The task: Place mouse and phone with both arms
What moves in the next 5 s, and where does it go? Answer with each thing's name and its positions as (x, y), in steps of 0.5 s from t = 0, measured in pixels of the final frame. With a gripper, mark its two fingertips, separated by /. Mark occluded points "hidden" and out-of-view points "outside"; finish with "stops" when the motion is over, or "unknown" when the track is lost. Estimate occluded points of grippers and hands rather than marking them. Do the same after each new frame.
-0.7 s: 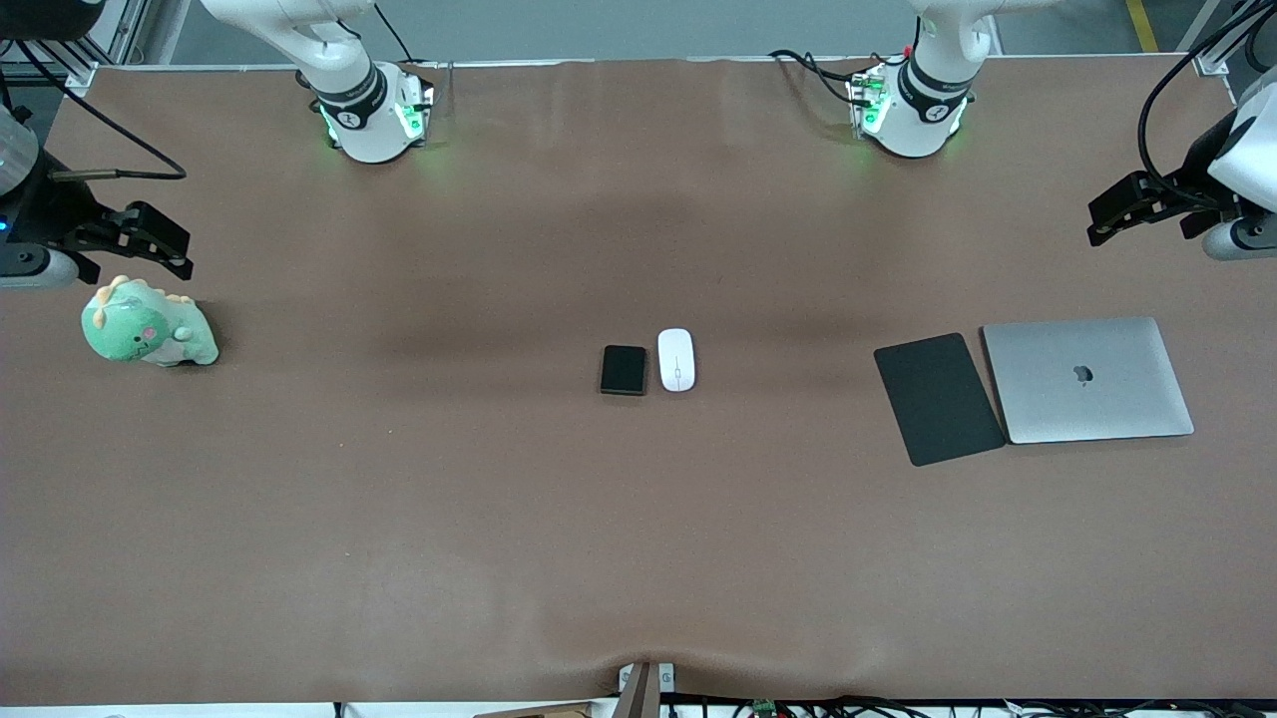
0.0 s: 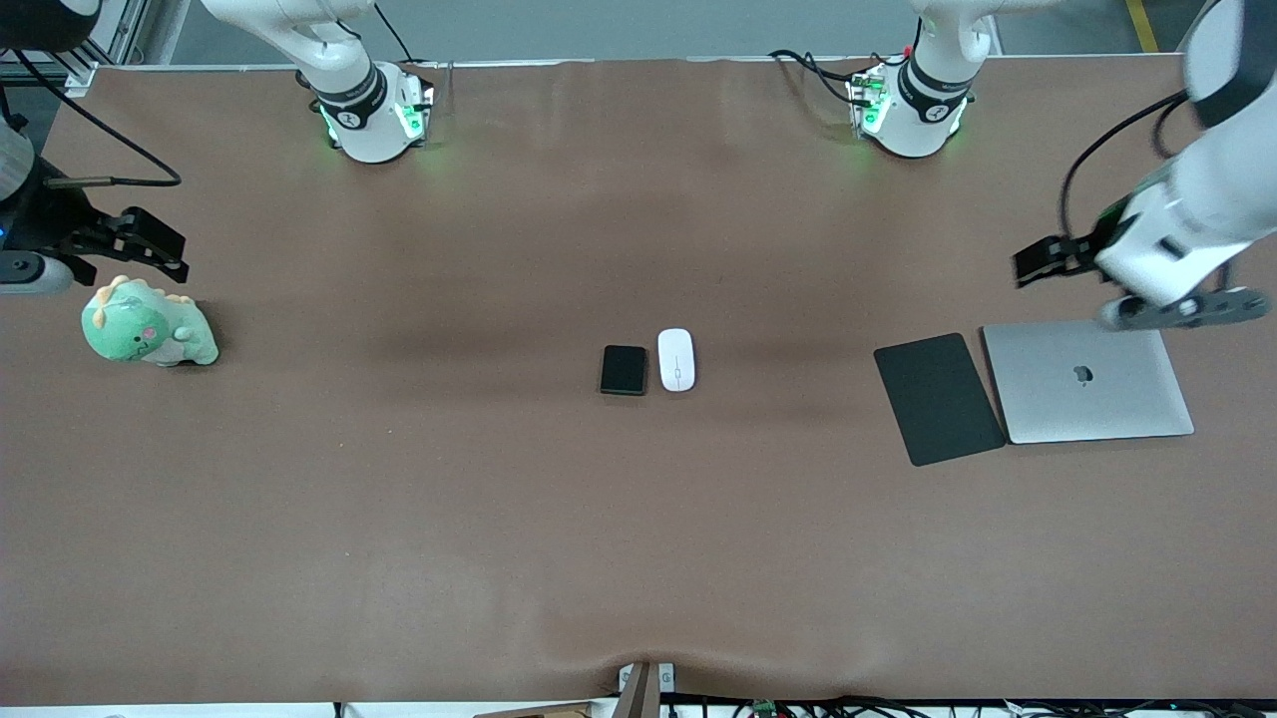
white computer mouse: (676, 359) (676, 359) (676, 359) hidden hidden hidden hidden (930, 407) (949, 399) stops
robot's left gripper: (1020, 282)/(1097, 276) (813, 344)/(879, 340) (688, 368)/(742, 356) (651, 365)/(699, 357) (655, 365)/(699, 359) (658, 368)/(689, 363) (767, 409)/(803, 402) (898, 418)/(933, 406) (943, 406)/(975, 394) (929, 402)/(960, 392) (927, 405)/(958, 396)
robot's right gripper: (100, 279)/(184, 276) (181, 287)/(263, 280) (260, 307)/(336, 296) (415, 343)/(482, 337) (481, 368)/(541, 365) (487, 380)/(545, 377) (516, 385)/(572, 380) (571, 390)/(625, 386) (589, 389)/(641, 387) (600, 382)/(651, 380) (601, 380)/(651, 379)

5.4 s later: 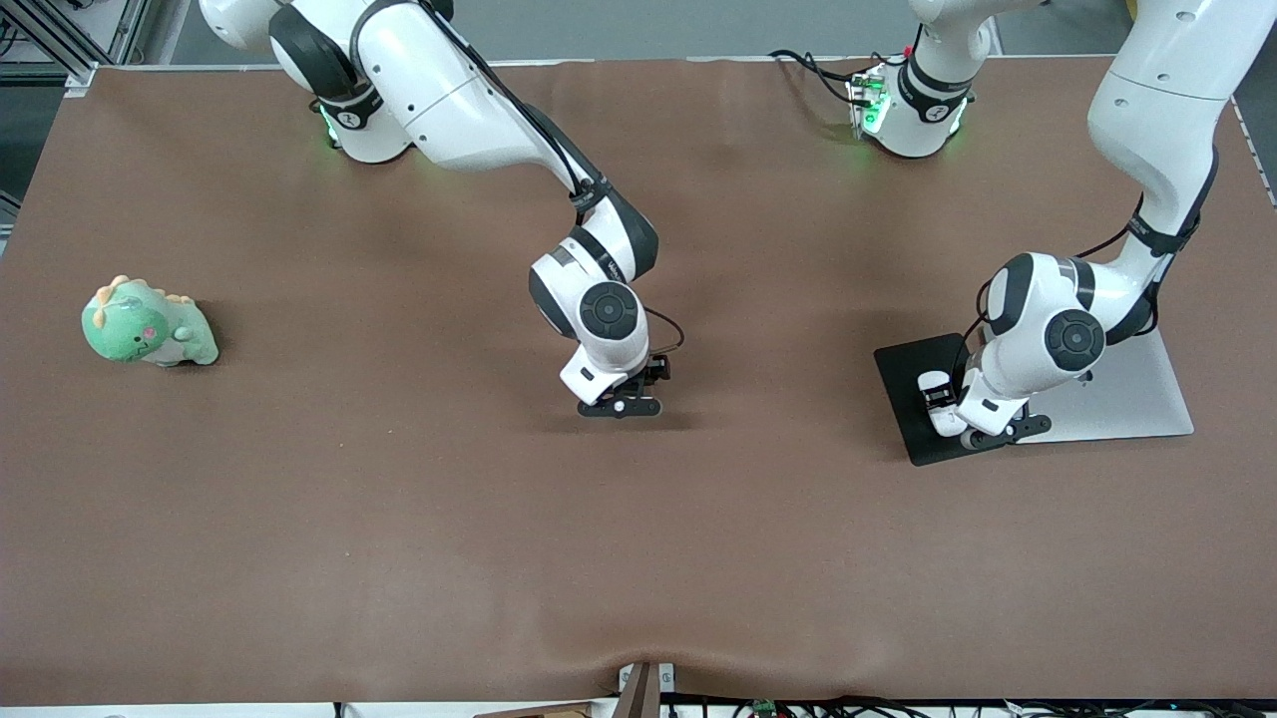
small black phone: hidden hidden (582, 397) (388, 402) (289, 387) (249, 383) stops
robot's left gripper: (923, 406)/(953, 398) (922, 407)/(953, 400) (920, 407)/(952, 402) (915, 408)/(955, 402) (923, 418)/(976, 411) (999, 414)/(1065, 401) (1052, 372)/(1125, 356) (1062, 295)/(1142, 283) (1065, 262)/(1146, 251) (1068, 240)/(1149, 229) (1091, 228)/(1175, 218)
robot's right gripper: (600, 380)/(650, 380) (604, 384)/(645, 385) (556, 409)/(600, 415) (360, 415)/(408, 426) (250, 396)/(296, 399) (226, 400)/(269, 400) (218, 389)/(259, 388) (218, 390)/(267, 389) (184, 405)/(240, 401) (145, 401)/(211, 393) (100, 305)/(174, 299)

